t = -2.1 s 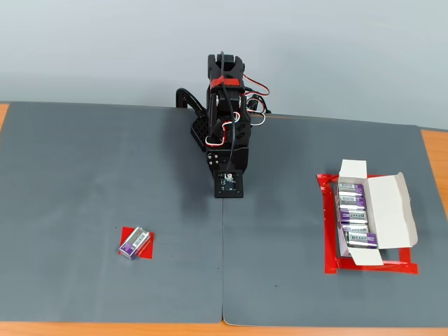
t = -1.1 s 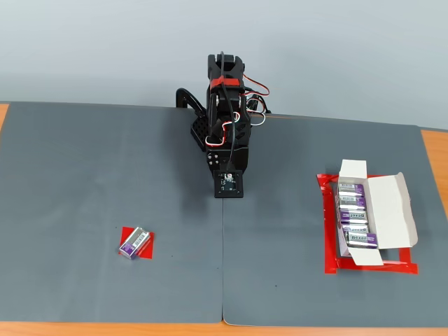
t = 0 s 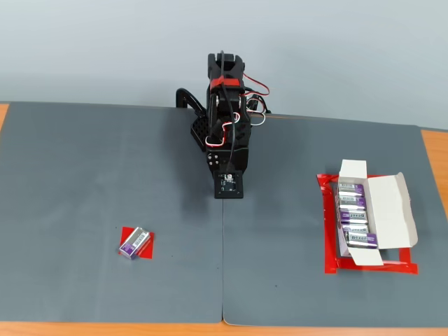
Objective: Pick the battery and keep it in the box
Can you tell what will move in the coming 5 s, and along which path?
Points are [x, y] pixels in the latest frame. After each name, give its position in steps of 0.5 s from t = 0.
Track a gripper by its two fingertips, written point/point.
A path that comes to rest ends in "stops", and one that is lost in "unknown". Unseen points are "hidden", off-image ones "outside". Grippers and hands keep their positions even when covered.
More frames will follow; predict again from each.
purple and silver 9V battery: [134, 243] [134, 243] [134, 243] [134, 243] [134, 243] [134, 243] [134, 243] [134, 243] [133, 244] [130, 242] [119, 236]
gripper: [225, 197]/[224, 197] [218, 207]/[218, 207] [174, 221]/[174, 220] [143, 236]/[142, 235] [145, 238]/[141, 235] [141, 243]/[125, 229] [142, 246]/[126, 233] [142, 248]/[126, 235] [142, 248]/[135, 242] [138, 247]/[131, 242] [128, 240]/[121, 234]

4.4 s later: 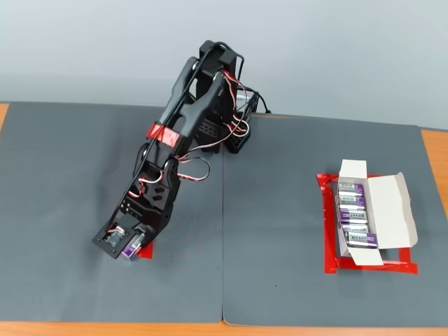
purple and silver 9V battery: [132, 244] [121, 237] [170, 249] [264, 251] [334, 229] [372, 207] [378, 198] [361, 206] [356, 210] [356, 211] [356, 216]
gripper: [140, 247]/[134, 242] [128, 241]/[121, 236] [175, 249]/[165, 245] [265, 254]/[254, 255] [341, 225]/[335, 230] [382, 201]/[378, 208] [383, 193]/[383, 199] [362, 200]/[361, 206] [355, 205]/[354, 211] [354, 205]/[353, 212] [362, 202]/[361, 208]

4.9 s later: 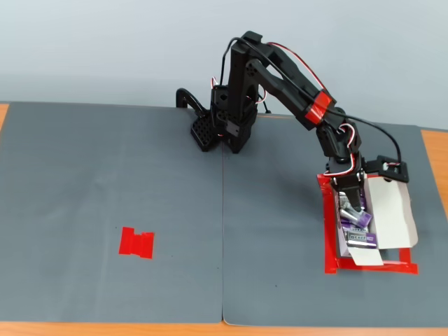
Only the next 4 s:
gripper: [360, 203]/[360, 208] [368, 199]/[368, 202] [348, 203]/[348, 203] [279, 199]/[279, 200] [232, 195]/[231, 195] [221, 214]/[220, 214] [220, 209]/[220, 209] [221, 197]/[220, 197] [221, 197]/[220, 197]

